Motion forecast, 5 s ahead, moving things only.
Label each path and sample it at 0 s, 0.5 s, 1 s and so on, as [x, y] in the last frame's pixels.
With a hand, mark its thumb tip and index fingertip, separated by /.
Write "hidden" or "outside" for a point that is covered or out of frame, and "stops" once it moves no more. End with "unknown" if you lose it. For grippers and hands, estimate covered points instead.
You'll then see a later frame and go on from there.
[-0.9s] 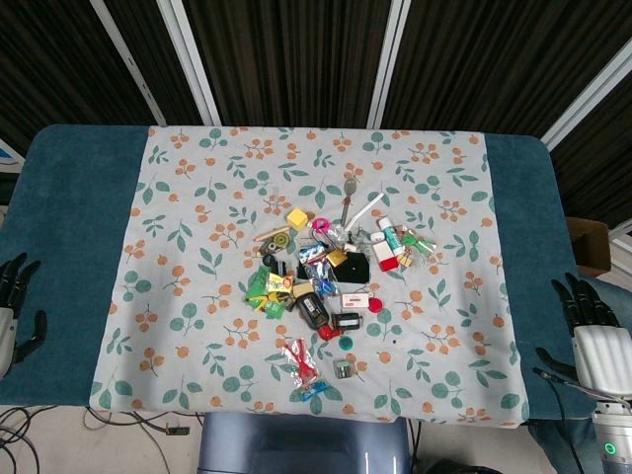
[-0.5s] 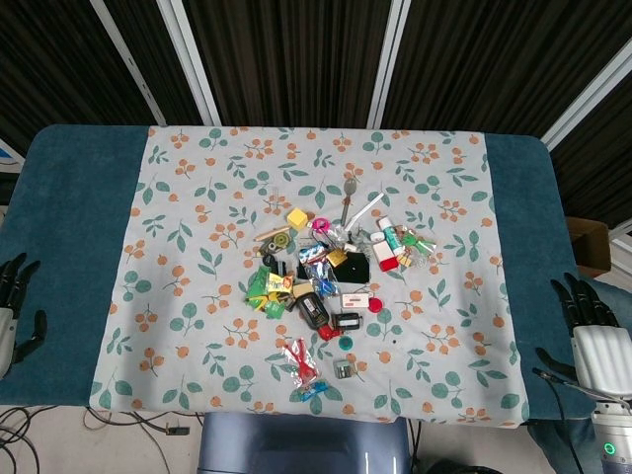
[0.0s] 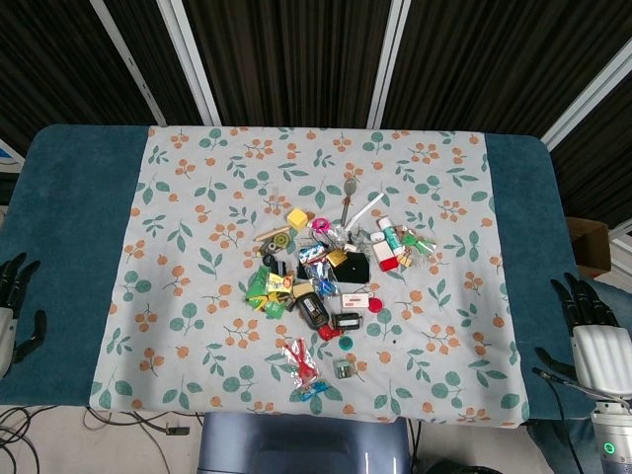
small black box with white label: [347, 321] [347, 321] [347, 321] [347, 321] [347, 321] [347, 321] [347, 321] [347, 321] [345, 321] [345, 320] [357, 309]
right robot hand: [537, 349]/[552, 280] [536, 349]/[551, 279] [501, 347]/[503, 278] [447, 338]/[432, 273] [403, 343]/[388, 285] [381, 347]/[366, 298] [368, 344]/[357, 302] [359, 342]/[350, 307] [351, 338]/[345, 311] [349, 330]/[346, 310] [361, 320]/[359, 299]

